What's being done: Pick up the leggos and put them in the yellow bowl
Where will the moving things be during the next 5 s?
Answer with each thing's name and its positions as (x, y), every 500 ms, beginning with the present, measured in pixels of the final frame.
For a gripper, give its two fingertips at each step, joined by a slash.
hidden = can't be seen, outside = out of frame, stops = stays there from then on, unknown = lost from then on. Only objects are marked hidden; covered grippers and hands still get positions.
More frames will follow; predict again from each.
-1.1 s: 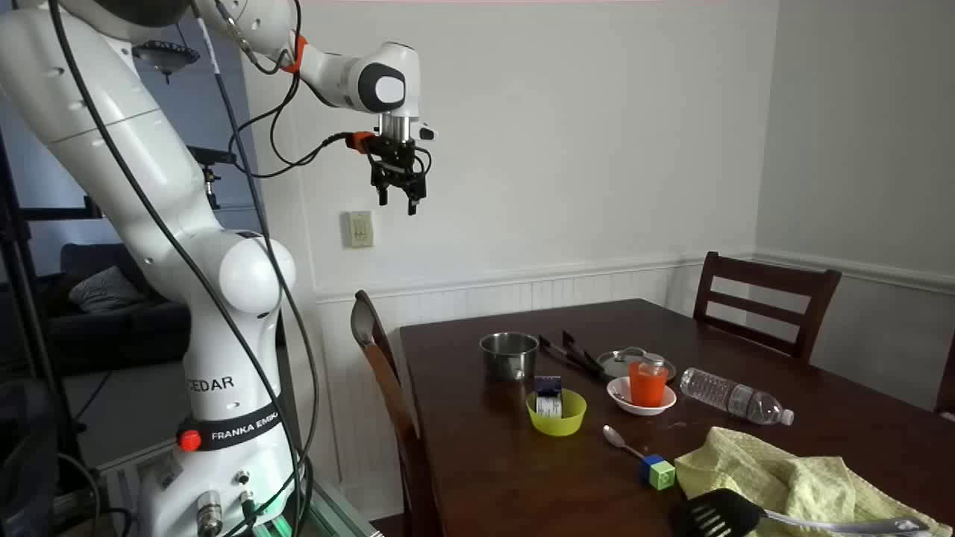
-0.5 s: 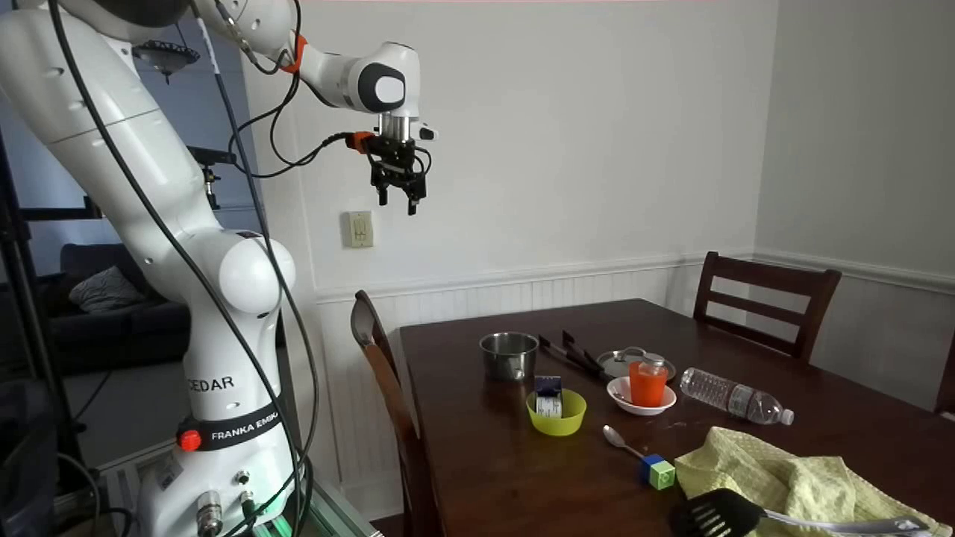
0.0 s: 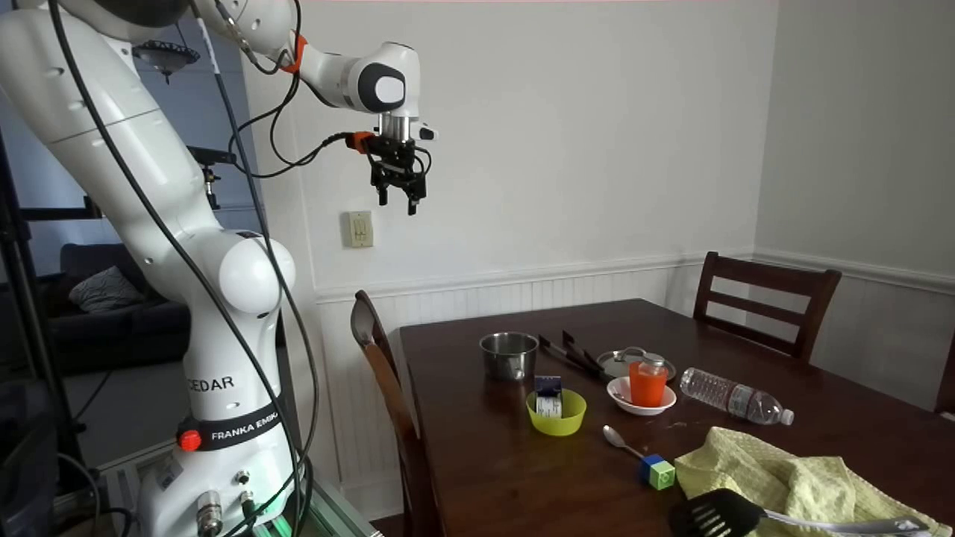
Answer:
gripper: (412, 214)/(386, 206) (412, 214)/(386, 206) (412, 214)/(386, 206) (425, 217)/(400, 210) (494, 262)/(473, 254) (595, 281)/(573, 273) (610, 284)/(591, 275) (640, 372)/(639, 348) (626, 423)/(639, 396) (625, 432)/(650, 403) (631, 479)/(671, 453)

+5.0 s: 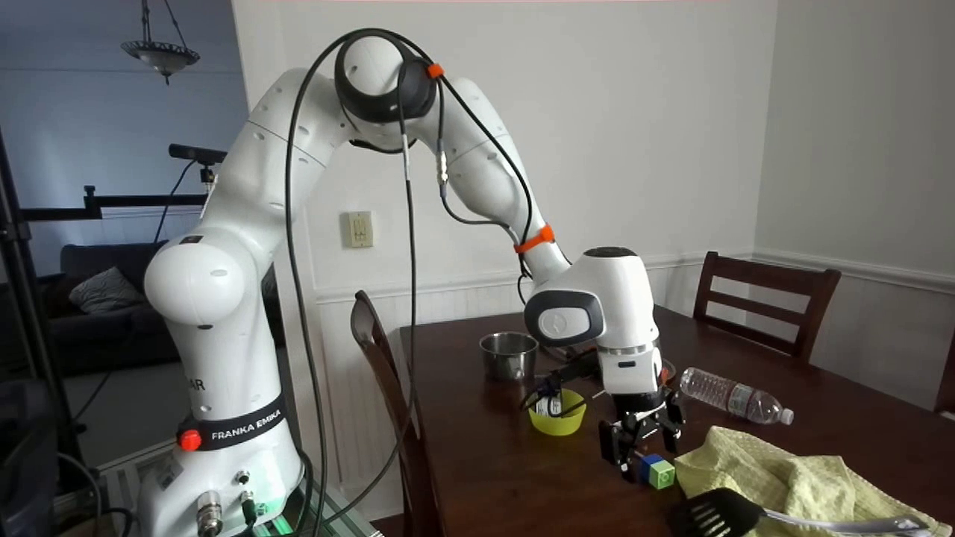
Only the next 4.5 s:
blue and green lego blocks: (657, 471) (657, 471) (658, 449) (659, 425) (590, 381) (542, 387) (544, 388) (547, 396) (547, 401) (546, 404)
gripper: (631, 479)/(671, 453) (638, 474)/(676, 454) (648, 482)/(666, 474) (657, 442)/(670, 433) (574, 383)/(581, 375) (543, 390)/(548, 382) (551, 390)/(557, 381) (555, 402)/(560, 393) (553, 411)/(561, 396) (554, 411)/(568, 389)

